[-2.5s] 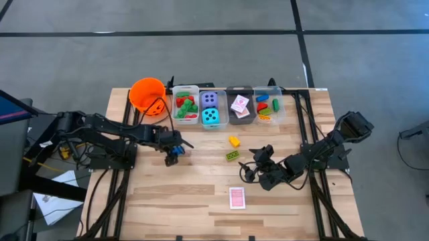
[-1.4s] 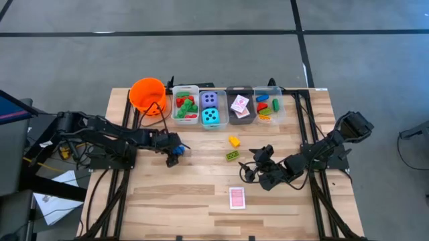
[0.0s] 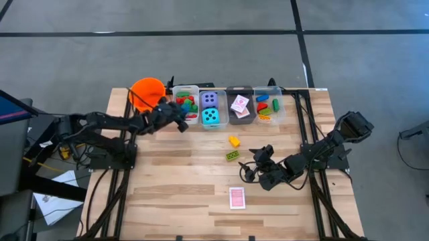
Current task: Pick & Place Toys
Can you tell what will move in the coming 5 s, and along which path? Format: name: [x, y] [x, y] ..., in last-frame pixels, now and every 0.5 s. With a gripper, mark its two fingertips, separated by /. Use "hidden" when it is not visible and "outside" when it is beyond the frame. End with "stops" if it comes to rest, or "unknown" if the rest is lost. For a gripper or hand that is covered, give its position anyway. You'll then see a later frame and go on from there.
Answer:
blue toy block: [185, 107] [188, 109] [191, 111] stops
lime green toy brick: [233, 156] [233, 156] [233, 156] [233, 156] [233, 156] [233, 156] [233, 156] [233, 157] [230, 153] [226, 147] [226, 147]
yellow toy block: [234, 141] [234, 141] [234, 141] [234, 141] [234, 141] [234, 141] [234, 141] [234, 141] [235, 137] [235, 132] [235, 132]
robot's left gripper: [183, 106]/[188, 112] [200, 125]/[203, 135] [208, 147]/[211, 160] [211, 146]/[214, 158] stops
robot's right gripper: [239, 162]/[249, 150] [239, 161]/[249, 149] [232, 164]/[241, 152] [231, 165]/[239, 150] [234, 170]/[235, 154] [235, 165]/[235, 150] [234, 161]/[234, 146] [234, 162]/[235, 149] [229, 157]/[229, 152] [220, 154]/[220, 153] [225, 149]/[227, 146]

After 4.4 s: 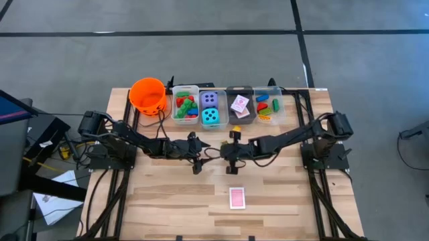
lime green toy brick: [226, 147] [226, 147] [226, 147] [226, 147] [226, 147] [226, 147] [225, 149] [224, 150] [226, 150] [242, 138] [258, 127]
robot's left gripper: [211, 147]/[213, 159] [212, 146]/[214, 159] [211, 134]/[213, 147] [210, 126]/[214, 138] [210, 126]/[214, 138] [209, 126]/[213, 139] [209, 127]/[212, 139] [209, 127]/[212, 139] [209, 127]/[212, 139] [210, 132]/[214, 141] [208, 135]/[208, 146]
robot's right gripper: [221, 152]/[221, 152] [223, 152]/[224, 149] [223, 145]/[230, 140] [225, 151]/[235, 145] [235, 147]/[245, 143] [220, 146]/[229, 142] [217, 147]/[226, 144] [218, 152]/[222, 149] [219, 152]/[223, 148] [226, 153]/[230, 147] [251, 127]/[257, 124]

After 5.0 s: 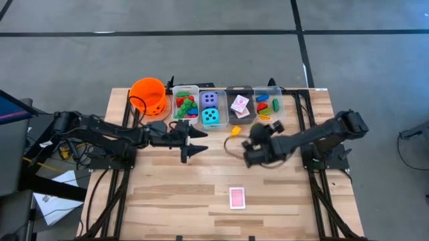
lime green toy brick: [258, 127] [262, 119] [265, 110] stops
robot's left gripper: [208, 135]/[208, 146] [205, 134]/[208, 146] [205, 134]/[208, 146] [205, 134]/[208, 146] [206, 137]/[207, 150] [216, 145]/[218, 158] [229, 139]/[235, 151] [231, 134]/[239, 144] [230, 132]/[238, 141] [227, 129]/[236, 136] [231, 137]/[236, 143]
robot's right gripper: [251, 127]/[257, 124] [266, 107]/[273, 104] [264, 101]/[273, 98] [240, 127]/[249, 120] [238, 142]/[247, 134] stops

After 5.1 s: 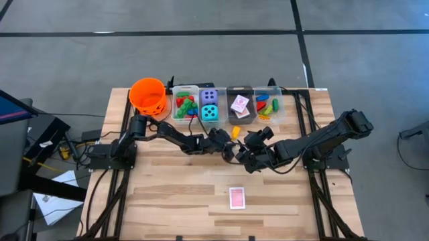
robot's left gripper: [232, 139]/[236, 144] [232, 161]/[232, 162] [212, 183]/[211, 184] [193, 153]/[193, 154] [191, 143]/[191, 144] stops
robot's right gripper: [238, 140]/[247, 132] [240, 143]/[248, 135] [235, 145]/[241, 136] [235, 137]/[240, 128] [236, 131]/[241, 123] [236, 134]/[239, 125] [235, 143]/[238, 133] [236, 139]/[239, 129] [237, 135]/[238, 134] [222, 141]/[222, 141] [233, 131]/[234, 131]

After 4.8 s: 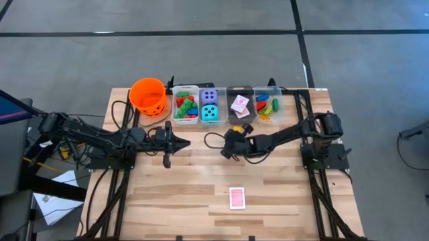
yellow toy block: [237, 132] hidden hidden hidden hidden hidden [221, 152] [220, 152] [215, 152] [213, 157] [211, 163]
robot's left gripper: [191, 143]/[191, 144] [191, 143]/[191, 144] [191, 143]/[191, 144] [191, 143]/[191, 144] [191, 143]/[191, 144] [191, 143]/[191, 144] [191, 143]/[191, 144] [191, 143]/[191, 144] [191, 143]/[191, 144] [190, 140]/[191, 141] [192, 156]/[190, 163]
robot's right gripper: [227, 134]/[227, 134] [237, 128]/[237, 128] [227, 139]/[227, 139] [215, 147]/[215, 147] [220, 152]/[220, 152] [217, 159]/[225, 153] [216, 156]/[227, 150] [218, 154]/[223, 151] [211, 150]/[215, 146] [208, 160]/[211, 155] [211, 163]/[213, 158]

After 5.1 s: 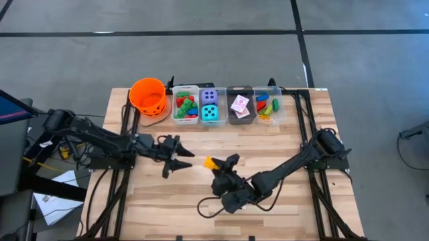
yellow toy block: [211, 163] [207, 167] [206, 167] [205, 165] [203, 160] [196, 132] [189, 113] stops
robot's left gripper: [194, 156]/[192, 165] [199, 153]/[196, 166] [202, 154]/[198, 166] [210, 159]/[208, 170] [209, 164]/[208, 168] [201, 132]/[203, 136] [190, 109]/[196, 114] [203, 134]/[205, 146] [210, 163]/[205, 180] [210, 152]/[208, 170] [207, 161]/[205, 177]
robot's right gripper: [210, 164]/[212, 159] [207, 169]/[208, 163] [203, 168]/[205, 163] [204, 168]/[205, 163] [203, 169]/[205, 162] [208, 169]/[210, 163] [208, 168]/[210, 163] [220, 163]/[223, 159] [222, 177]/[226, 172] [223, 188]/[226, 184] [223, 203]/[224, 202]

